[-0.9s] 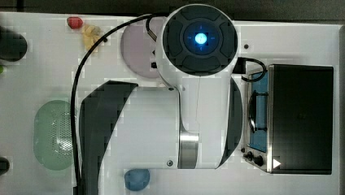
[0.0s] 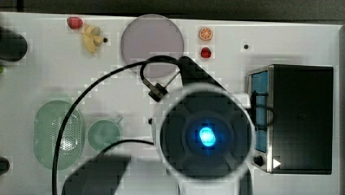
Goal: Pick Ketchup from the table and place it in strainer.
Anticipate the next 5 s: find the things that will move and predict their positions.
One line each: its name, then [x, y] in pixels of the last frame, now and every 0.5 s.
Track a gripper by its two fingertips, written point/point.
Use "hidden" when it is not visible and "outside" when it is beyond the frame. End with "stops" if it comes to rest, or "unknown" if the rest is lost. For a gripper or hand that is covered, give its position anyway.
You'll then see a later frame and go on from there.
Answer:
red ketchup bottle: hidden hidden hidden [165, 112] [166, 112] [165, 112] [163, 112] [151, 110] [93, 116] [52, 136] [57, 136]
gripper: [195, 124]/[165, 98] [182, 121]/[152, 112] [180, 112]/[152, 113] [178, 115]/[152, 118] [176, 120]/[154, 122] [176, 118]/[158, 120] [173, 118]/[156, 120] [163, 118]/[142, 121] [98, 121]/[74, 122] [53, 148]/[31, 149] [55, 146]/[30, 146]

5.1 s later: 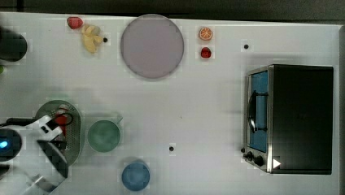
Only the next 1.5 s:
gripper: [58, 145]/[30, 144] [65, 138]/[38, 135] [79, 116]/[49, 109] [153, 114]/[126, 92]

